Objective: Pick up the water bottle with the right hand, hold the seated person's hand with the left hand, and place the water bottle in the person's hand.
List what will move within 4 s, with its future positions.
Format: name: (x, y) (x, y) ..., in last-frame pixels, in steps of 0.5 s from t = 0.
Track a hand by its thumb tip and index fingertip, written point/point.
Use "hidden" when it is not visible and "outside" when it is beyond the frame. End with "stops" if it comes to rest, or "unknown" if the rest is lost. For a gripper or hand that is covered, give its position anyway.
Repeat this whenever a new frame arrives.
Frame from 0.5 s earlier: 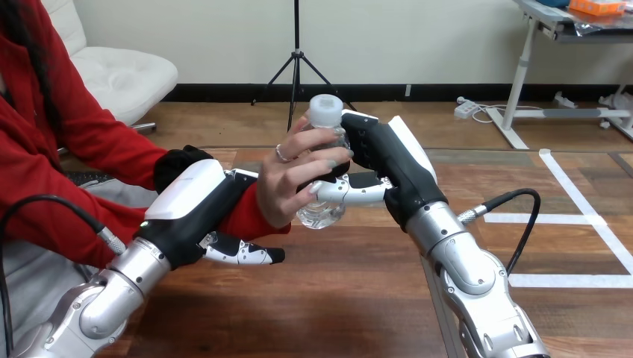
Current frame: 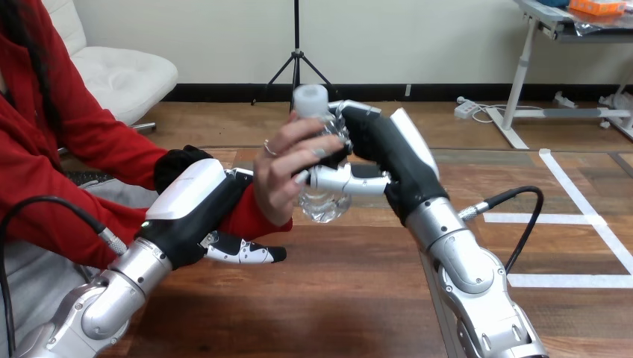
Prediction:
clear water bottle: (319, 155) (321, 154) (322, 153) (321, 162) (324, 171) (329, 177) (337, 184) (346, 197) (353, 215)
left robot hand: (285, 254)/(276, 181) (286, 254)/(276, 181) (288, 254)/(277, 181) (287, 258)/(277, 184) (287, 263)/(278, 188) (288, 265)/(280, 189) (291, 268)/(283, 190) (298, 274)/(293, 187) (308, 278)/(305, 173)
right robot hand: (295, 176)/(314, 113) (310, 162)/(326, 114) (325, 148)/(339, 115) (398, 132)/(402, 112) (451, 135)/(454, 120) (480, 139)/(474, 130) (502, 172)/(492, 159) (509, 195)/(496, 183) (509, 204)/(497, 190)
human hand with ring on the right: (295, 113)/(323, 123) (296, 111)/(322, 114) (297, 110)/(321, 106) (298, 118)/(318, 116) (300, 130)/(324, 133) (310, 131)/(331, 144) (323, 137)/(359, 159) (341, 150)/(383, 172) (350, 169)/(390, 192)
human hand on the left: (237, 173)/(247, 192) (238, 173)/(248, 192) (239, 173)/(248, 192) (244, 175)/(250, 194) (259, 175)/(254, 197) (266, 177)/(257, 198) (273, 180)/(260, 199) (266, 177)/(263, 201) (260, 176)/(266, 203)

